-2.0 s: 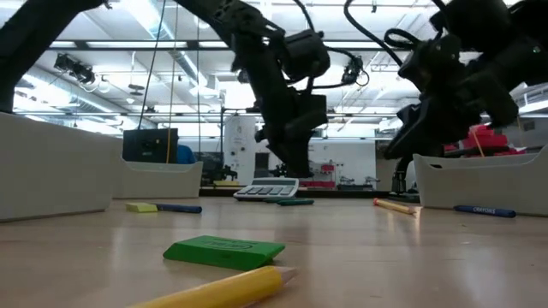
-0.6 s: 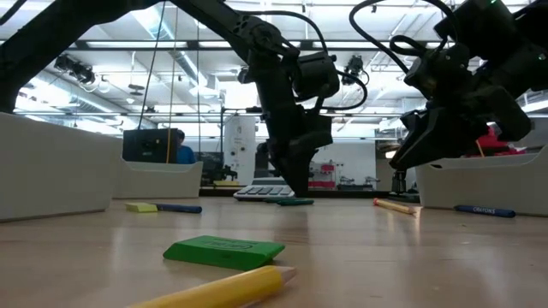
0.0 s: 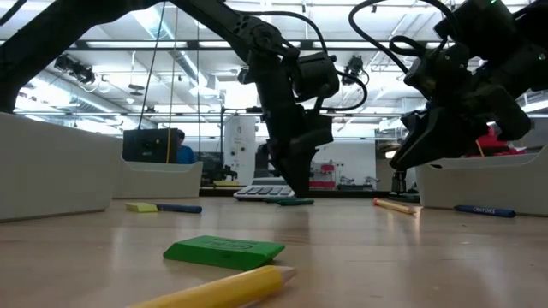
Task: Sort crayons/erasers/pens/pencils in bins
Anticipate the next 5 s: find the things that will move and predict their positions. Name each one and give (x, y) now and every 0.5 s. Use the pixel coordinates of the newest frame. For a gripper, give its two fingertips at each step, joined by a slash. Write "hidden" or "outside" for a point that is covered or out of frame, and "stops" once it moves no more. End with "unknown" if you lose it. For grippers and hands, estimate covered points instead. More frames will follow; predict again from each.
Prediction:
dark green crayon: (295, 202) (297, 202) (295, 200) (322, 165) (336, 143) (408, 135) (495, 129) hidden hidden hidden hidden
robot's left gripper: (298, 193)/(304, 193) (298, 208)/(302, 208) (299, 204)/(301, 204) (338, 157)/(339, 157) (347, 141)/(348, 141) (385, 92)/(385, 91) (413, 37)/(413, 36) (416, 43)/(416, 41) (363, 122)/(364, 120) (344, 145)/(344, 145) (352, 131)/(352, 130)
robot's right gripper: (398, 166)/(391, 166) (399, 167)/(392, 167) (396, 167)/(390, 166) (395, 170)/(391, 169) (401, 123)/(399, 127) (459, 121)/(456, 128) (495, 64)/(483, 78) (505, 40)/(492, 55) (537, 120)/(529, 123) outside (541, 147)/(534, 151)

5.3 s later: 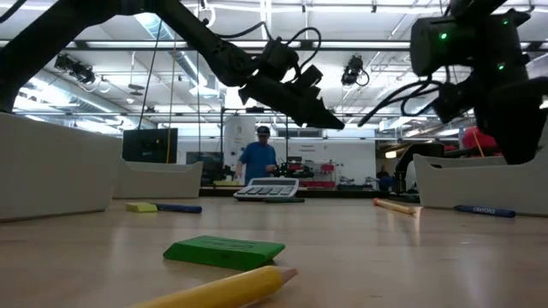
robot's left gripper: (342, 126)/(343, 126) (330, 136)/(330, 136) (331, 133)/(331, 133) (326, 132)/(326, 132) (327, 131)/(327, 131) (328, 122)/(328, 122) (330, 125)/(330, 124) (350, 128)/(350, 128) (348, 123)/(348, 122) (327, 154)/(328, 153) (296, 174)/(296, 174)
robot's right gripper: (528, 171)/(523, 171) outside/(546, 196) outside outside/(541, 209) (546, 211)/(546, 211) (512, 153)/(512, 153) outside outside outside outside (465, 100)/(476, 110)

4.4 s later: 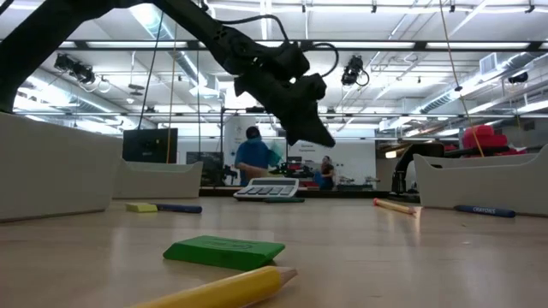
yellow pencil with pink eraser: (395, 206) (395, 206) (395, 206) (395, 206) (395, 206) (395, 206) (413, 206) (424, 206) (420, 206) stops
blue crayon: (485, 210) (485, 210) (485, 210) (485, 210) (485, 210) (485, 210) (475, 211) (460, 212) (446, 211) (444, 211) (449, 211)
robot's left gripper: (334, 143)/(334, 142) (302, 181)/(302, 181) (285, 135)/(285, 134) (280, 139)/(280, 138) (266, 151)/(266, 151) stops
robot's right gripper: outside (487, 90)/(496, 102) (433, 135)/(445, 140) (400, 161)/(415, 166) (394, 177)/(412, 183) (368, 169)/(379, 172) (372, 205)/(382, 206) (374, 171)/(385, 172) (409, 191)/(421, 191) (406, 207)/(418, 207) (391, 201)/(398, 200)

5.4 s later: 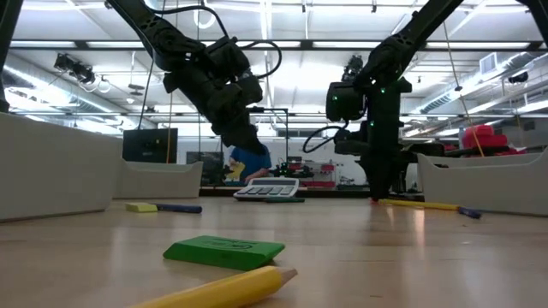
yellow pencil with pink eraser: (419, 204) (396, 198) (342, 155) (336, 135) (318, 95) (298, 74) (296, 72) (293, 68) (291, 73) (281, 87) (241, 104)
robot's left gripper: (263, 154)/(263, 153) (261, 156)/(261, 155) (258, 158)/(258, 158) (260, 154)/(260, 154) (273, 104)/(273, 103) (285, 76)/(288, 68) (286, 72)/(290, 61) (297, 63)/(302, 53) (303, 75)/(304, 72) (302, 84)/(302, 83) (254, 113)/(255, 112)
robot's right gripper: (376, 199)/(379, 199) (349, 185)/(351, 186) (302, 131)/(303, 132) (303, 114)/(304, 115) (303, 67)/(304, 69) (281, 38)/(281, 39) (282, 34)/(282, 36) (279, 28)/(279, 30) (281, 33)/(281, 34) (293, 48)/(293, 50) (340, 104)/(339, 106)

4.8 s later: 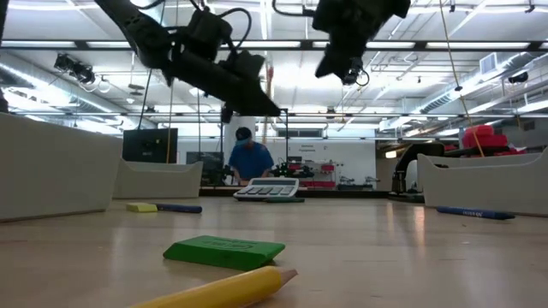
yellow pencil with pink eraser: (267, 104) (201, 104) (152, 129) hidden hidden hidden hidden hidden hidden (152, 167) hidden
robot's left gripper: (281, 112)/(282, 111) (212, 112)/(213, 112) (160, 136)/(161, 136) (158, 148)/(159, 149) (152, 167)/(154, 169) (151, 165)/(156, 168) (138, 160)/(148, 166) (129, 183)/(137, 190) (131, 185)/(135, 189) (152, 172)/(154, 173) (156, 172)/(160, 174)
robot's right gripper: (317, 71)/(316, 73) (322, 133)/(321, 135) (327, 143)/(326, 144) (330, 143)/(328, 144) (337, 138)/(335, 140) (336, 139)/(334, 141) (333, 142)/(331, 143) (330, 144)/(328, 146) (327, 147)/(326, 148) stops

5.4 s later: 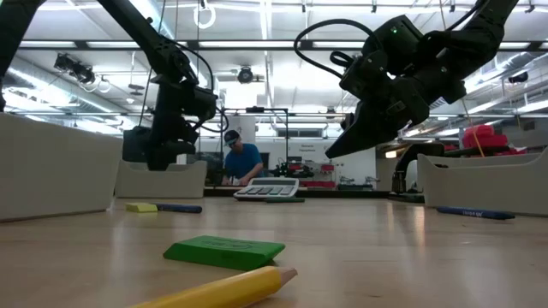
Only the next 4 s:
robot's left gripper: (153, 172)/(159, 176) (181, 148)/(186, 149) (224, 134)/(224, 133) (237, 105)/(234, 99) (221, 74)/(217, 62) (246, 61)/(246, 52) (191, 13)/(191, 10) (164, 106)/(163, 106) (192, 136)/(197, 114)
robot's right gripper: (329, 154)/(328, 154) (331, 156)/(330, 157) (338, 163)/(337, 164) (336, 149)/(336, 151) (324, 138)/(325, 140) (311, 106)/(311, 108) (351, 88)/(348, 90) (374, 79)/(370, 81) (379, 88)/(374, 91)

